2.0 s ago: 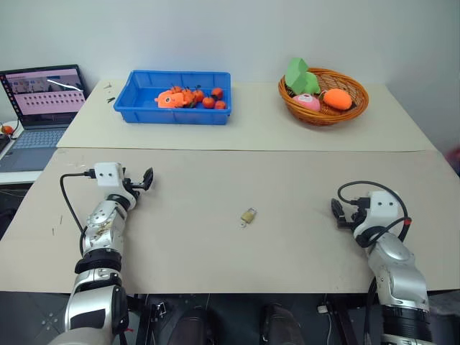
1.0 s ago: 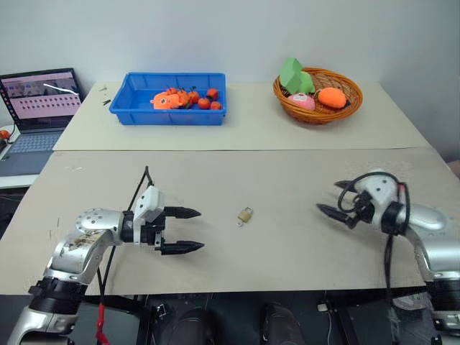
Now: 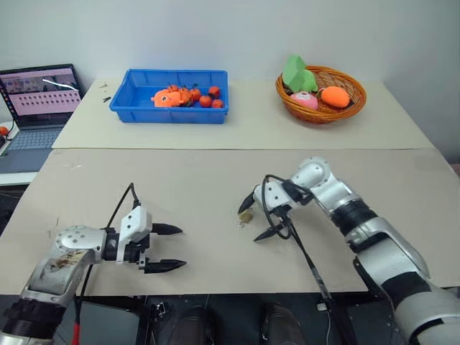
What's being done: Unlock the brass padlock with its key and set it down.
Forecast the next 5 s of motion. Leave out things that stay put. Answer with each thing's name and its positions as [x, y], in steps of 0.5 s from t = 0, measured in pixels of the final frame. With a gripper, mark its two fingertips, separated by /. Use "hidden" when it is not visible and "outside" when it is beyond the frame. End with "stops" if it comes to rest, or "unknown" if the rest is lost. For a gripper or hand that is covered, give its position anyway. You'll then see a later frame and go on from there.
brass padlock: [247, 215] [240, 215] [234, 215] [235, 217] [235, 217] [236, 217] [239, 218] [243, 220] [249, 215] [256, 210] [263, 204]
small silver key: [241, 224] [235, 224] [230, 223] [230, 223] [229, 222] [229, 222] [232, 224] [236, 227] [242, 222] [249, 215] [257, 208]
left gripper: [183, 231]/[187, 262] [178, 236]/[182, 270] [175, 239]/[180, 273] [176, 238]/[181, 272] [176, 236]/[181, 271] [175, 236]/[180, 271] [173, 240]/[177, 275] [171, 243]/[175, 278] [179, 237]/[183, 272] [191, 232]/[195, 266] [203, 226]/[207, 259]
right gripper: [238, 213]/[253, 241] [228, 215]/[241, 241] [222, 215]/[232, 239] [222, 219]/[227, 231] [220, 218]/[224, 229] [220, 215]/[225, 230] [223, 216]/[229, 233] [226, 217]/[234, 235] [233, 214]/[239, 229] [241, 209]/[247, 223] [250, 205]/[254, 216]

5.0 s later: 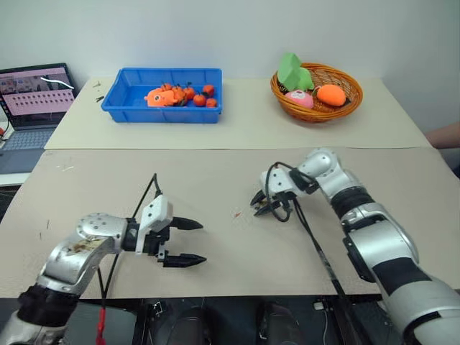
brass padlock: [263, 204] [263, 197] [259, 207] [257, 215] [260, 216] [261, 216] [263, 217] [264, 218] [266, 215] [265, 199] [264, 184]
small silver key: [257, 208] [256, 198] hidden hidden [250, 216] [251, 216] [253, 216] [254, 216] [255, 213] [253, 198] [251, 183]
left gripper: [203, 226]/[207, 259] [216, 223]/[221, 254] [221, 221]/[225, 251] [217, 221]/[222, 251] [215, 221]/[221, 251] [213, 223]/[219, 253] [210, 222]/[216, 252] [208, 221]/[215, 251] [208, 218]/[215, 248] [215, 195]/[221, 208] [221, 171]/[226, 167]
right gripper: [250, 205]/[254, 216] [251, 192]/[250, 203] [246, 201]/[243, 209] [244, 205]/[241, 214] [253, 198]/[246, 214] [262, 206]/[257, 223] [261, 206]/[256, 223] [262, 207]/[257, 224] [261, 211]/[258, 218] [260, 194]/[257, 203] [259, 177]/[256, 188]

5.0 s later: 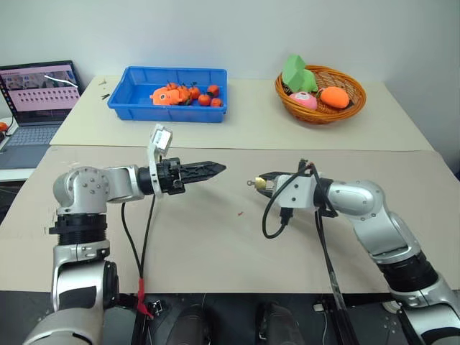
brass padlock: [264, 184] [253, 181] [257, 181] [251, 184] [248, 185] [247, 185] [247, 187] [249, 183] stops
small silver key: [251, 183] [237, 180] [241, 180] [236, 183] stops
left gripper: [221, 171]/[226, 167] [223, 177]/[218, 160] [230, 182]/[225, 160] [231, 186]/[232, 175] [231, 188]/[236, 184] [231, 188]/[236, 184] [232, 189]/[236, 187] [245, 196]/[251, 196] [225, 185]/[228, 183] [230, 188]/[233, 183] [233, 187]/[237, 182]
right gripper: [259, 177]/[256, 188] [247, 173]/[243, 189] [250, 173]/[247, 188] [244, 176]/[241, 191] [240, 178]/[238, 193] [240, 178]/[238, 193] [239, 180]/[237, 195] [241, 175]/[240, 190] stops

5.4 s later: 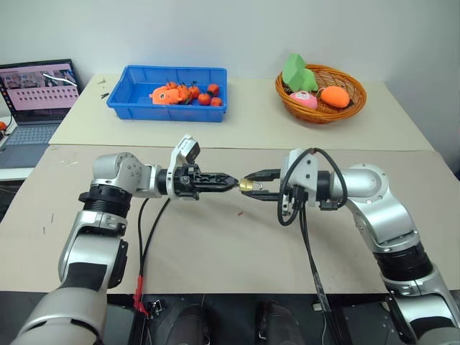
left gripper: [235, 187]/[240, 182] [236, 187]/[240, 183] [236, 186]/[239, 185] [236, 185]/[239, 184] [239, 185]/[242, 184] [242, 183]/[244, 182] [245, 181]/[247, 180] [245, 185]/[247, 183] [247, 186]/[252, 183] [239, 193]/[246, 185] [238, 196]/[246, 185]

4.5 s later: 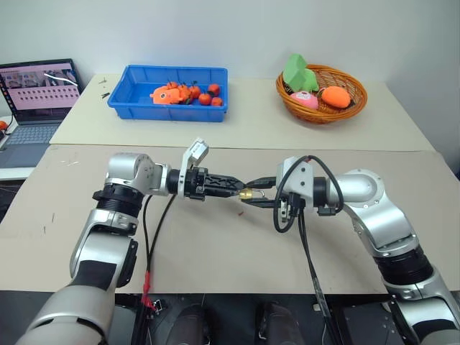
right gripper: [244, 185]/[241, 201] [244, 185]/[241, 200] [244, 185]/[241, 200] [244, 184]/[241, 200] [244, 184]/[241, 199] [244, 184]/[241, 199] [244, 184]/[241, 199] [244, 182]/[241, 202] [244, 180]/[240, 206] [279, 183]/[272, 210] [278, 199]/[274, 207]

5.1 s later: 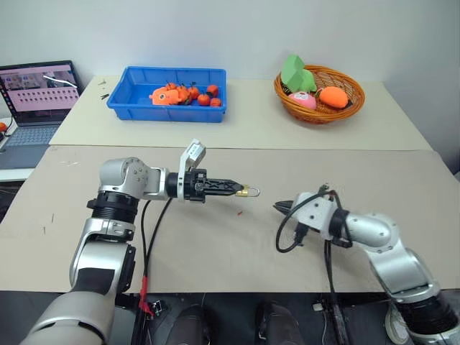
brass padlock: [247, 191] [247, 183] [249, 178] [250, 178] [250, 178] [250, 178] [250, 179] [250, 180] [250, 182] [249, 187] [249, 187]
left gripper: [239, 191]/[244, 188] [239, 184]/[245, 179] [241, 180]/[247, 175] [241, 180]/[247, 174] [241, 180]/[247, 175] [241, 180]/[247, 175] [241, 181]/[247, 176] [241, 181]/[247, 176] [242, 183]/[248, 178] [241, 188]/[247, 183] [241, 188]/[247, 183]
right gripper: [275, 203]/[272, 206] [271, 195]/[268, 199] [270, 193]/[265, 196] [268, 188]/[264, 191] [260, 185]/[256, 189] [261, 181]/[257, 184] [264, 178]/[260, 181] [273, 175]/[270, 178] [283, 190]/[282, 191] [264, 190]/[263, 188] [258, 193]/[257, 192]

